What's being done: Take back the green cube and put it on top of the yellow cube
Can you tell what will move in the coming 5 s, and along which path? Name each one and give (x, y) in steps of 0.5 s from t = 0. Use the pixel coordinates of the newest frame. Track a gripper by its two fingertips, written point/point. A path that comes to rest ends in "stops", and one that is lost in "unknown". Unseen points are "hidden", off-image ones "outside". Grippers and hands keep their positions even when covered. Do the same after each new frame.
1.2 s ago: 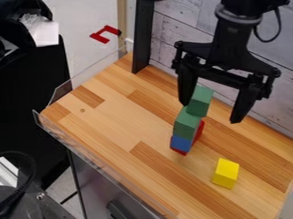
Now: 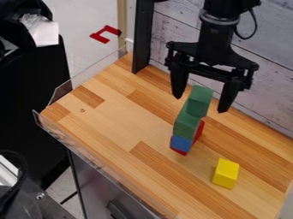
green cube: (200, 101) (199, 101) (199, 101) (200, 100) (206, 97) (232, 122) (238, 144) (237, 154) (235, 161) (234, 166) (233, 168)
black gripper: (177, 97)/(222, 111) (179, 101)/(218, 112) (182, 104)/(214, 113) (185, 107)/(212, 114) (190, 105)/(219, 112) (214, 130)/(246, 139) (222, 150)/(250, 160) (222, 160)/(251, 170) (219, 168)/(249, 176) (218, 172)/(247, 181) (212, 171)/(251, 183)

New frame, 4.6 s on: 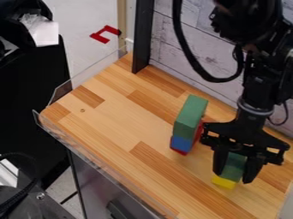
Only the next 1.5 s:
black gripper: (217, 173)/(247, 182) (211, 171)/(252, 183) (207, 144)/(254, 155) (207, 129)/(258, 141)

